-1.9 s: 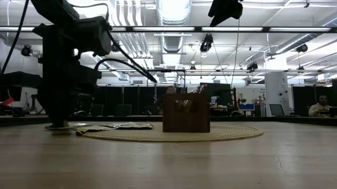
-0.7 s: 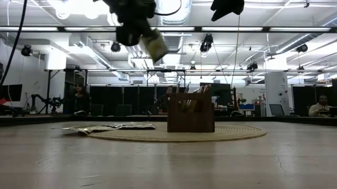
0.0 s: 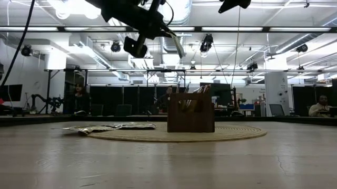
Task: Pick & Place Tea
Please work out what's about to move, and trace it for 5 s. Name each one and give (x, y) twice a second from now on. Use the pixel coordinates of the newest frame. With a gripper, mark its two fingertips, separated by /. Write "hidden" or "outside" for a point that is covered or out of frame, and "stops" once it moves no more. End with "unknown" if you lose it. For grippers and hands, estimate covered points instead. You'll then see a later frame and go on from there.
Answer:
gold foil tea packet: (177, 45) (177, 67) (180, 69) (183, 76) (181, 87) (181, 95) (182, 97) (183, 97) (184, 97) (185, 96) (184, 89)
robot's left gripper: (174, 35)/(174, 35) (173, 57)/(173, 57) (175, 56)/(175, 56) (181, 66)/(181, 66) (178, 72)/(178, 72) (182, 81)/(182, 81) (180, 86)/(182, 84) (179, 88)/(184, 81) (181, 84)/(182, 84) (180, 83)/(180, 83) (178, 75)/(178, 75)
robot's right gripper: (220, 2)/(220, 12) (224, 11)/(223, 19) stops

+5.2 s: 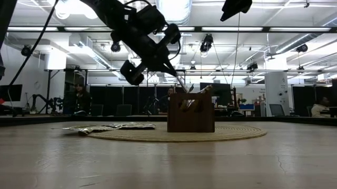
gold foil tea packet: (183, 86) (182, 90) (182, 93) (183, 95) (184, 100) (184, 102) stops
robot's left gripper: (175, 73)/(175, 73) (173, 80)/(173, 80) (172, 80)/(172, 80) (173, 84)/(173, 84) (174, 87)/(177, 85) (182, 78)/(186, 72) (174, 75)/(178, 71) (161, 88)/(161, 88) (159, 98)/(159, 98) (169, 97)/(169, 97) (182, 94)/(182, 94)
robot's right gripper: (223, 12)/(222, 20) (222, 14)/(222, 21) (220, 14)/(220, 20) (220, 15)/(220, 20) (219, 15)/(220, 20) (220, 15)/(220, 20) (220, 15)/(220, 20) (220, 15)/(221, 21) (220, 15)/(221, 21) (229, 13)/(229, 19) outside/(239, 6)

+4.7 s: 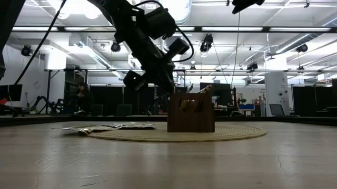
gold foil tea packet: (104, 127) (104, 127) (104, 127) (104, 127) (104, 127) (104, 127) (104, 127) (104, 127) (106, 125) (109, 113) (110, 107)
gold foil tea packet: (135, 125) (135, 125) (135, 125) (135, 125) (135, 125) (135, 125) (135, 125) (135, 125) (136, 125) (140, 120) (139, 116)
gold foil tea packet: (86, 129) (86, 129) (86, 129) (86, 129) (86, 129) (86, 129) (86, 129) (86, 129) (84, 129) (77, 124) (68, 124)
round woven placemat: (176, 131) (176, 131) (176, 131) (176, 131) (176, 131) (176, 131) (176, 131) (176, 131) (176, 131) (174, 128) (173, 125)
robot's left gripper: (175, 94)/(175, 94) (189, 94)/(189, 94) (187, 85)/(187, 85) (152, 65)/(152, 65) (137, 60)/(142, 53) (128, 74)/(122, 66) (112, 105)/(97, 105) (117, 118)/(99, 121) (112, 130)/(103, 132) (112, 114)/(111, 114) (114, 106)/(114, 106)
robot's right gripper: (233, 6)/(233, 13) outside/(241, 4) outside/(241, 4) outside/(239, 4) (233, 2)/(235, 9) outside/(243, 6) outside/(244, 3) outside/(244, 3) stops

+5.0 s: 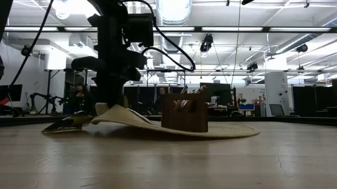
gold foil tea packet: (179, 103) (187, 103) (187, 104) hidden hidden hidden hidden hidden hidden hidden hidden
gold foil tea packet: (110, 107) (112, 116) (111, 120) (117, 122) (118, 118) (140, 98) (177, 67) (178, 73) (180, 87) (180, 91) (180, 95)
gold foil tea packet: (139, 116) (149, 121) (151, 122) (153, 126) stops
gold foil tea packet: (68, 124) (65, 130) (66, 130) (63, 130) stops
wooden tea box: (185, 112) (193, 111) (194, 112) stops
round woven placemat: (173, 125) (179, 127) (179, 129) stops
robot's left gripper: (114, 106)/(114, 106) (115, 117)/(115, 117) (114, 122)/(114, 122) (115, 122)/(110, 122) (109, 121)/(109, 121) (135, 86)/(135, 86) (171, 60)/(171, 60) (174, 61)/(174, 61) (176, 78)/(176, 78) (173, 83)/(173, 83) (176, 87)/(177, 87)

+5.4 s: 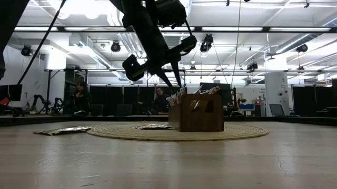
gold foil tea packet: (153, 126) (153, 126) (153, 126) (153, 126) (153, 126) (153, 126) (153, 126) (153, 126) (153, 126) (153, 120) (152, 113)
robot's left gripper: (174, 88)/(179, 85) (191, 77)/(198, 71) (177, 82)/(182, 79) (171, 89)/(171, 89) (181, 93)/(181, 93) (174, 71)/(174, 71) (159, 54)/(158, 53) (149, 80)/(134, 79) (149, 105)/(131, 107) (144, 129)/(127, 131) (137, 129)/(136, 129)

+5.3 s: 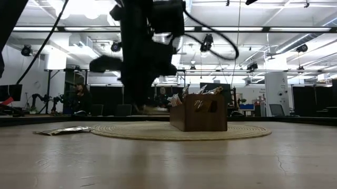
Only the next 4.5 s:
gold foil tea packet: (152, 110) (175, 51) (197, 41) (198, 67) (194, 75) (190, 82) (186, 90) (186, 95) (186, 98) (185, 98)
robot's left gripper: (142, 109)/(142, 109) (169, 51)/(169, 51) (195, 33)/(195, 33) (199, 57)/(199, 57) (184, 70)/(184, 70) (187, 74)/(187, 74) (188, 80)/(188, 80) (190, 86)/(190, 85) (186, 91)/(191, 84) (185, 93)/(190, 85)

